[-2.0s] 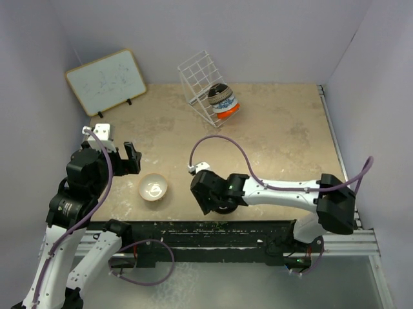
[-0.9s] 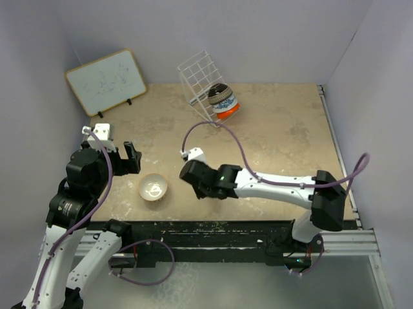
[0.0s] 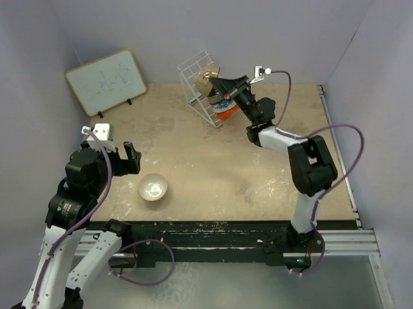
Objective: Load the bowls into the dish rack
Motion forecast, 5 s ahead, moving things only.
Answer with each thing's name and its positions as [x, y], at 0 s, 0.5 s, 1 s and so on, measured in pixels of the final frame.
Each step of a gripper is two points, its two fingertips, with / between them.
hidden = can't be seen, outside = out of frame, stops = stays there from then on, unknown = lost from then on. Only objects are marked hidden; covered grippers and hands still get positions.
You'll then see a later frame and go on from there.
tan bowl with dark interior: [207, 80] [207, 70] [212, 80] [214, 80] [213, 82] [215, 87] [216, 88] [216, 88] [214, 86] stops
robot's right gripper: [210, 78]/[210, 78] [212, 67]/[212, 67] [216, 76]/[216, 76] [218, 76]/[218, 76] [217, 79]/[217, 79] [221, 85]/[220, 87] [225, 85]/[224, 89] [222, 81]/[220, 87] [219, 76]/[217, 83] [217, 77]/[215, 83] [217, 80]/[215, 85]

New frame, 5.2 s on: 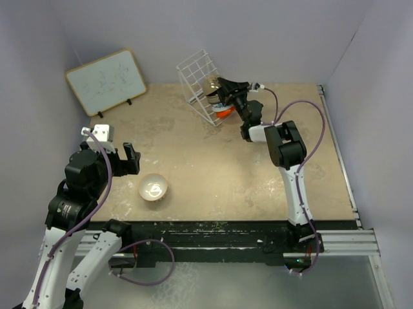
robot's left gripper: [113, 152]/[139, 153] [112, 152]/[139, 153] [113, 153]/[139, 154] [113, 153]/[139, 154] [113, 153]/[139, 154] [112, 153]/[138, 153] [94, 146]/[123, 145] [45, 155]/[78, 147] [47, 158]/[80, 149] [49, 158]/[82, 149] [51, 158]/[84, 149]
robot's right gripper: [217, 80]/[215, 86] [215, 77]/[214, 86] [215, 77]/[215, 87] [217, 80]/[218, 90] [219, 85]/[221, 96] [223, 94]/[226, 104] [190, 110]/[201, 112] [144, 170]/[153, 160] [145, 206]/[151, 193] [150, 202]/[154, 193] [150, 198]/[152, 195]

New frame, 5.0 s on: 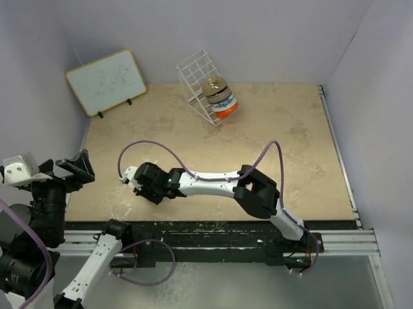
white bowl with dark stripes: hidden hidden [166, 118] [182, 75] [209, 61] [211, 64] [210, 69] [208, 73] stops
robot's right gripper: [150, 198]/[152, 195] [151, 192]/[151, 192] [157, 123]/[157, 123] [186, 70]/[186, 70] [214, 55]/[214, 55] [216, 64]/[216, 64] [215, 63]/[215, 63] [213, 69]/[213, 69] [212, 67]/[212, 67] [210, 67]/[210, 67] [211, 69]/[210, 71]

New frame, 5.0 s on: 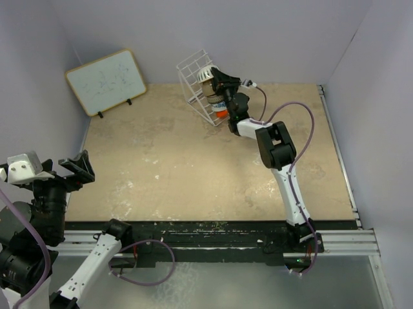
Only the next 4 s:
robot's left gripper: [51, 157]/[84, 150] [50, 158]/[83, 150] [49, 158]/[82, 151] [50, 159]/[82, 151] [52, 158]/[85, 150] [65, 151]/[96, 145] [111, 140]/[139, 139] [136, 140]/[160, 135] [132, 140]/[157, 133]
robot's right gripper: [211, 69]/[210, 71] [212, 70]/[210, 74] [213, 70]/[211, 77] [213, 71]/[211, 78] [215, 76]/[214, 83] [221, 85]/[220, 92] [228, 83]/[230, 89] [246, 97]/[257, 102] [260, 110]/[276, 115]

